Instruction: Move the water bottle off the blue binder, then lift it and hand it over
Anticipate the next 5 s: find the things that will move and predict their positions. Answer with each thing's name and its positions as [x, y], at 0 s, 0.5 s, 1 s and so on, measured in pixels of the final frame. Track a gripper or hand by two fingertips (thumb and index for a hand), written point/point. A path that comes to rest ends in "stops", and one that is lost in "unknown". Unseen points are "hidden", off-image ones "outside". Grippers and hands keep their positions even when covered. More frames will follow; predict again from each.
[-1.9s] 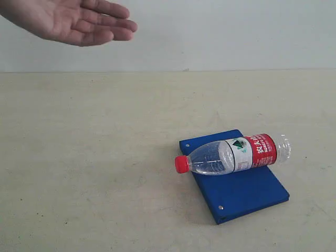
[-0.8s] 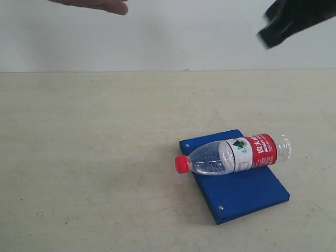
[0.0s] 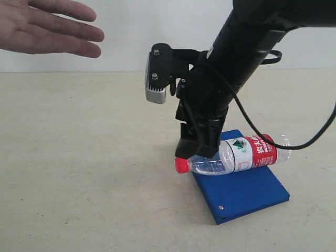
clear water bottle with red cap: [234, 154] [234, 154] [234, 154] [250, 119] [265, 84] [269, 76] [271, 77] [274, 80] stops
human hand: [68, 0]/[96, 16] [55, 0]/[85, 11] [56, 4]/[83, 34] [57, 29]/[81, 53] [58, 54]/[78, 72] [76, 56]/[94, 77] [87, 49]/[103, 73] [80, 12]/[94, 36] [71, 0]/[92, 0] outside outside
robot's right gripper: [179, 156]/[179, 122] [181, 164]/[180, 133] [184, 176]/[182, 146] [184, 168]/[183, 153] [237, 47]/[251, 40] [262, 30]/[277, 25] [260, 36]/[282, 31] outside [326, 59]/[326, 59] [272, 154]/[272, 154] [283, 179]/[315, 182]

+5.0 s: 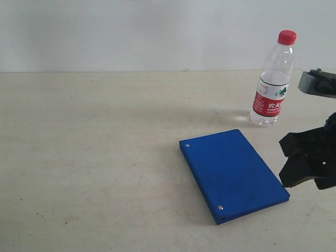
blue binder: [234, 175] [234, 175] [234, 175] [234, 175] [234, 175] [234, 175] [234, 175] [211, 173] [201, 171] [197, 158] [195, 139]
robot's left gripper: outside [4, 48]/[6, 48] [101, 142]/[103, 142] [138, 180]/[155, 167] [156, 183]/[172, 169] [163, 177]/[178, 163] [161, 176]/[177, 163] [161, 176]/[177, 163] [154, 173]/[171, 161] [143, 163]/[159, 155] [157, 137]/[170, 128]
robot's right gripper: [283, 179]/[315, 182] [327, 94]/outside [306, 134]/outside [273, 136]/[273, 136] [266, 151]/[279, 154] [250, 165]/[270, 168] [251, 164]/[271, 165] [221, 146]/[227, 153] [194, 166]/[200, 171] [191, 162]/[192, 162] [190, 134]/[190, 134]

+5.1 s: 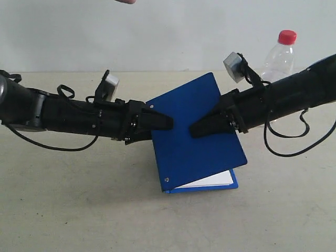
blue binder: [195, 135] [200, 140] [190, 140] [182, 138] [178, 134] [166, 120] [128, 103] [71, 103] [48, 56] [89, 31] [127, 15]
human hand: [113, 0]/[135, 0] [113, 0]/[135, 0] outside outside outside outside outside [123, 0]/[120, 11] outside outside outside
robot's left gripper: [164, 133]/[175, 124] [170, 137]/[176, 132] [162, 132]/[165, 130] [160, 139]/[164, 136] [165, 131]/[169, 128] [167, 109]/[171, 110] [123, 109]/[130, 115] [52, 86]/[64, 93] [15, 25]/[30, 30] [14, 93]/[40, 99] outside
robot's right gripper: [189, 134]/[189, 134] [200, 150]/[201, 151] [213, 163]/[229, 161] [201, 151]/[217, 153] [196, 148]/[205, 150] [228, 138]/[232, 136] [295, 105]/[296, 105] outside outside outside outside

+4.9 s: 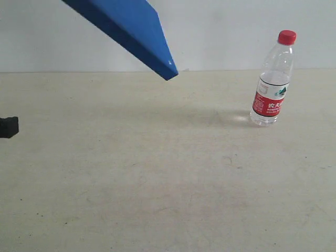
blue binder: [118, 17] [160, 7] [180, 4] [177, 0] [107, 115] [96, 111] [83, 84] [76, 69] [52, 33] [42, 15] [63, 11]
human hand: outside outside [155, 0]/[152, 2] [150, 0]/[156, 2] [74, 78]/[81, 124] [51, 69]/[57, 129] [41, 41]/[48, 100] [39, 36]/[46, 92] outside outside outside

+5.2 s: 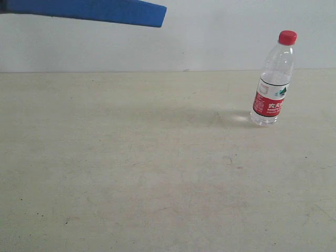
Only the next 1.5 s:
blue binder: [74, 5] [77, 51] [74, 87] [66, 76]
human hand: outside [18, 10]/[57, 64] [24, 38]/[46, 104] [12, 24]/[30, 88]

